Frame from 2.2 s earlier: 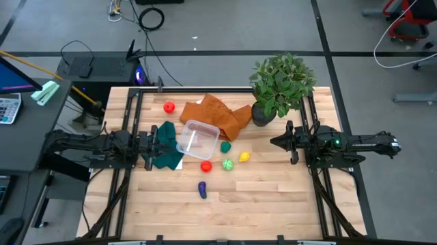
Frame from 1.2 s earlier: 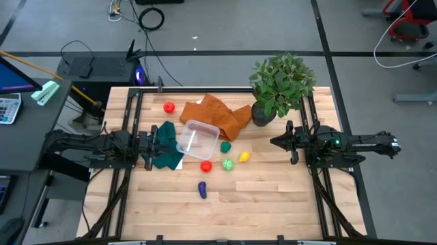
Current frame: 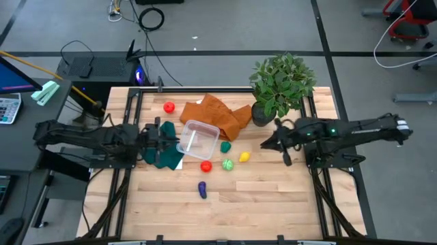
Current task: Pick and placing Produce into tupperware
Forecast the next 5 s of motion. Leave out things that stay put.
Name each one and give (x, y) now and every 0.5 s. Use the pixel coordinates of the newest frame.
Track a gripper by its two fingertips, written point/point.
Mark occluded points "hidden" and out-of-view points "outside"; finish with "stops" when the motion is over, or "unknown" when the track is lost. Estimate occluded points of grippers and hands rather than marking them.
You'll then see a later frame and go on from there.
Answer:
left gripper: (180, 139)/(180, 142) (181, 144)/(181, 148) (183, 150)/(183, 152) (180, 145)/(181, 148) (178, 141)/(180, 144) (182, 142)/(183, 147) (190, 148)/(191, 155) (195, 152)/(195, 160) stops
right gripper: (260, 144)/(260, 148) (251, 157)/(253, 163) (249, 155)/(251, 161) (247, 155)/(250, 162) (246, 154)/(250, 162) (246, 154)/(250, 162) (246, 153)/(250, 162) (245, 152)/(249, 161) stops

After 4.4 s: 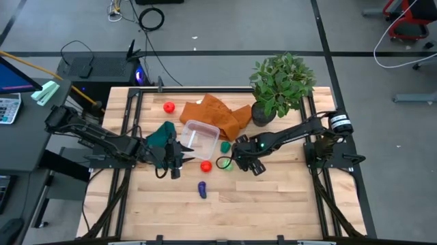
left gripper: (195, 150)/(195, 158) (194, 150)/(195, 158) (194, 150)/(195, 158) (193, 150)/(194, 158) (192, 150)/(193, 157) (186, 144)/(186, 151) (180, 140)/(181, 148) (177, 140)/(178, 147) stops
right gripper: (242, 152)/(247, 161) (242, 153)/(247, 160) (242, 154)/(246, 160) (237, 152)/(241, 158) (234, 150)/(238, 156) (230, 146)/(234, 152) (223, 142)/(227, 148) (205, 138)/(208, 144) (201, 132)/(204, 138) stops

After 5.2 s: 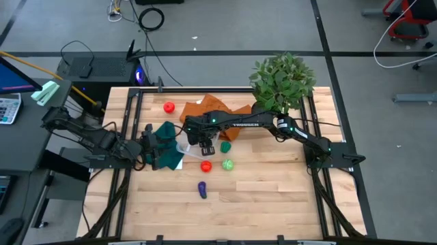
left gripper: (174, 140)/(175, 148) (172, 142)/(173, 149) (171, 142)/(172, 149) (171, 142)/(172, 149) (171, 142)/(172, 149) (171, 142)/(172, 149) (172, 144)/(172, 151) (174, 152)/(174, 158) (178, 160)/(177, 166) (180, 161)/(179, 168) (182, 158)/(182, 164)
right gripper: (200, 134)/(203, 141) (200, 134)/(203, 141) (200, 134)/(203, 141) (201, 134)/(205, 143) (201, 133)/(205, 144) (200, 130)/(203, 141) (204, 130)/(208, 141) (216, 144)/(219, 154) (225, 159)/(228, 169) (233, 159)/(234, 170) (233, 158)/(233, 169)

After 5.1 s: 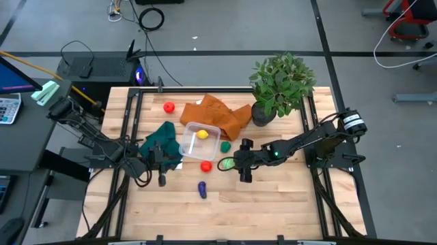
light green toy cabbage: (228, 165) (228, 165) (228, 165) (228, 164) (227, 164) (227, 164) (227, 164) (221, 157) (215, 150) (208, 144) (202, 142)
right gripper: (233, 158)/(233, 169) (232, 158)/(231, 169) (230, 158)/(229, 169) (228, 159)/(227, 170) (227, 159)/(225, 169) (227, 160)/(225, 169) (227, 160)/(225, 169) (221, 153)/(219, 162) (215, 146)/(213, 155) (207, 140)/(206, 149) (200, 139)/(199, 148)

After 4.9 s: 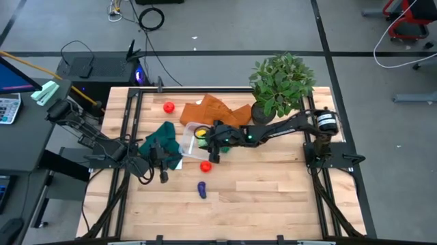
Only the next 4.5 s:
left gripper: (180, 152)/(180, 159) (179, 152)/(180, 159) (179, 152)/(180, 159) (179, 152)/(180, 159) (179, 152)/(180, 159) (179, 152)/(180, 159) (179, 152)/(180, 159) (179, 152)/(180, 159) (182, 154)/(182, 161) (188, 159)/(189, 164)
right gripper: (201, 138)/(200, 148) (196, 141)/(195, 150) (199, 139)/(198, 149) (202, 137)/(200, 148) (205, 136)/(203, 147) (208, 135)/(206, 146) (215, 141)/(213, 151) (225, 152)/(223, 162) (226, 146)/(223, 157) (226, 145)/(223, 155)

